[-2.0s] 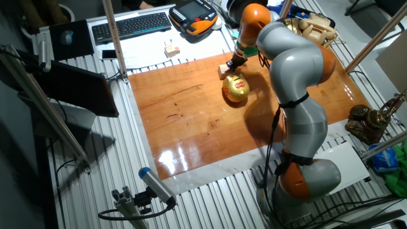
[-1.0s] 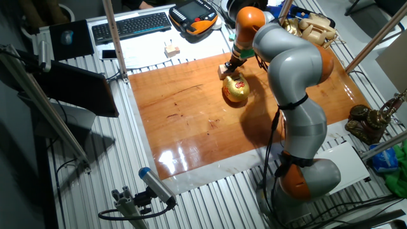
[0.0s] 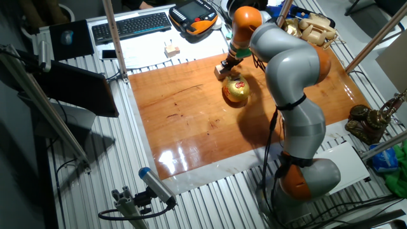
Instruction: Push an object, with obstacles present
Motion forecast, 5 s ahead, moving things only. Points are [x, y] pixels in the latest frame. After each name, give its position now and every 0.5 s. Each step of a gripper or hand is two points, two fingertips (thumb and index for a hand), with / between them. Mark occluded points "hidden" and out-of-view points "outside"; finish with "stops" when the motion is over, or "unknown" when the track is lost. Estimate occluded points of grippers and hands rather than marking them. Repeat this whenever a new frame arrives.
small wooden block: [222, 72] [221, 72] [218, 73] [215, 73] [212, 75] [210, 75] [208, 76] stops
gripper: [227, 70]/[227, 70] [225, 71]/[225, 71] [224, 70]/[224, 70] [220, 72]/[220, 72] [218, 73]/[218, 73] [216, 73]/[216, 73] [214, 74]/[214, 74] [212, 75]/[212, 75] [215, 71]/[215, 71] [213, 68]/[213, 68] [212, 67]/[212, 67]

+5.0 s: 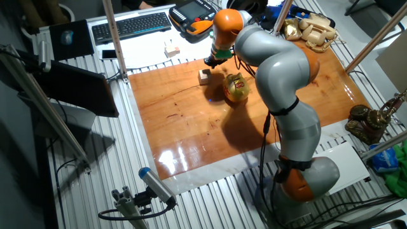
gripper: [212, 68]/[212, 68] [212, 67]/[212, 67] [212, 67]/[212, 67] [212, 67]/[212, 67] [210, 67]/[210, 67] [210, 64]/[210, 64] [207, 65]/[207, 65] [205, 68]/[205, 68] stops

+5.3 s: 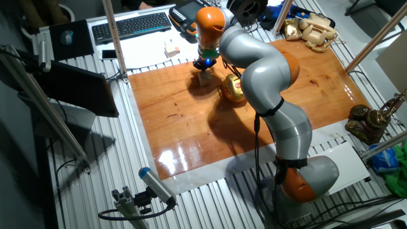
small wooden block: [205, 78] [205, 80] [206, 82] [206, 84] [207, 85] [207, 87] [208, 88] [209, 90] [209, 91] stops
gripper: [203, 71]/[203, 71] [203, 73]/[203, 73] [204, 75]/[204, 75] [204, 77]/[204, 77] [204, 78]/[204, 78] [204, 80]/[204, 80] [204, 82]/[204, 82] [206, 82]/[206, 82] [207, 84]/[207, 84] stops

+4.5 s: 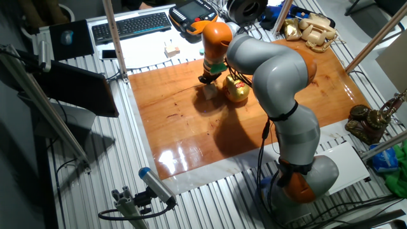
gripper: [208, 84]/[208, 84] [208, 85]/[208, 85] [209, 85]/[209, 85] [209, 85]/[209, 85] [209, 85]/[209, 85] [209, 86]/[209, 86] [208, 87]/[208, 87] [209, 87]/[209, 87] [210, 83]/[210, 83] [212, 80]/[212, 80] [215, 80]/[215, 80]

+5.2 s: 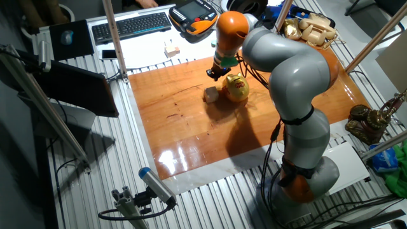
human hand: [154, 3]/[158, 6] [153, 1]/[157, 4] [149, 1]/[151, 3] [149, 2]/[152, 5] [148, 3]/[152, 6] [148, 4]/[153, 7] [149, 4]/[153, 7] [151, 1]/[154, 4] [155, 7]/[154, 13] [158, 9]/[157, 17] [159, 9]/[158, 18]
gripper: [215, 80]/[215, 80] [216, 78]/[216, 78] [216, 79]/[216, 79] [215, 78]/[215, 78] [215, 78]/[215, 78] [215, 78]/[215, 78] [219, 74]/[219, 74] [221, 72]/[221, 72] [223, 72]/[223, 72] stops

